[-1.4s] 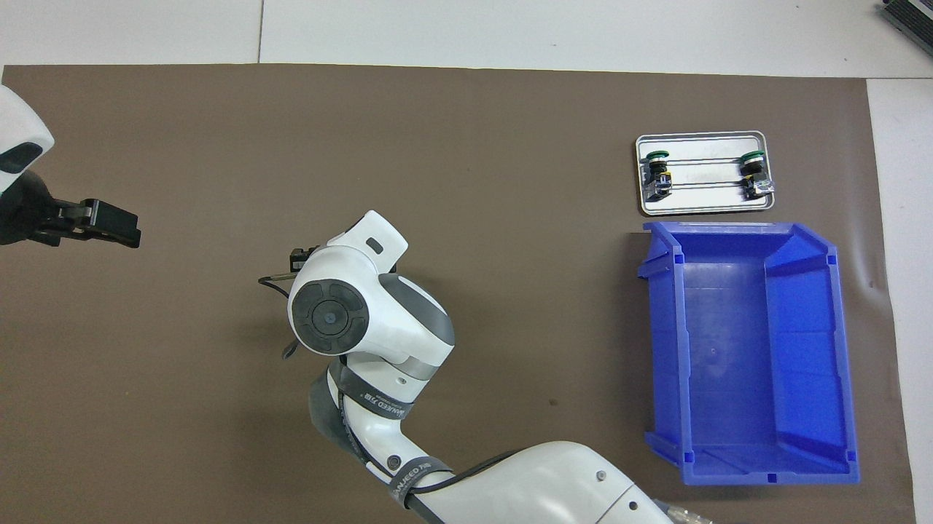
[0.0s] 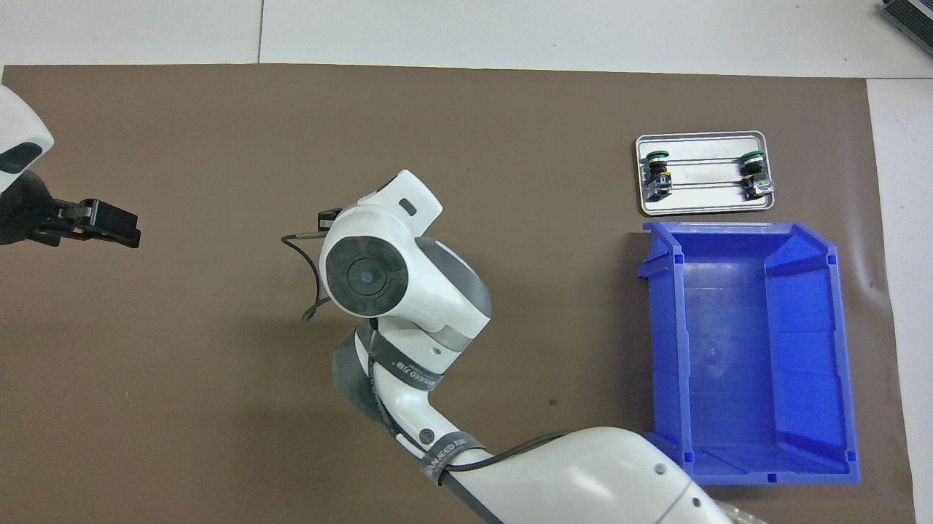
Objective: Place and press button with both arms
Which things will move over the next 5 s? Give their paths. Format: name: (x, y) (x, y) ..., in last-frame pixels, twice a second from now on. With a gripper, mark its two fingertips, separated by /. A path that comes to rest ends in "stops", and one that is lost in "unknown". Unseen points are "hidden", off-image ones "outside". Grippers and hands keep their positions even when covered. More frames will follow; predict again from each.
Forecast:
green push button: hidden (617, 166) (707, 223) (737, 267) (724, 299) stops
robot's right gripper: (390, 210)/(364, 209) (589, 141)/(558, 139) (771, 201)/(746, 206) (750, 285)/(728, 289) (741, 291)/(719, 294) (776, 275)/(722, 276) (873, 266)/(801, 259) outside/(903, 272) outside/(890, 269) outside/(889, 270) outside/(875, 266)

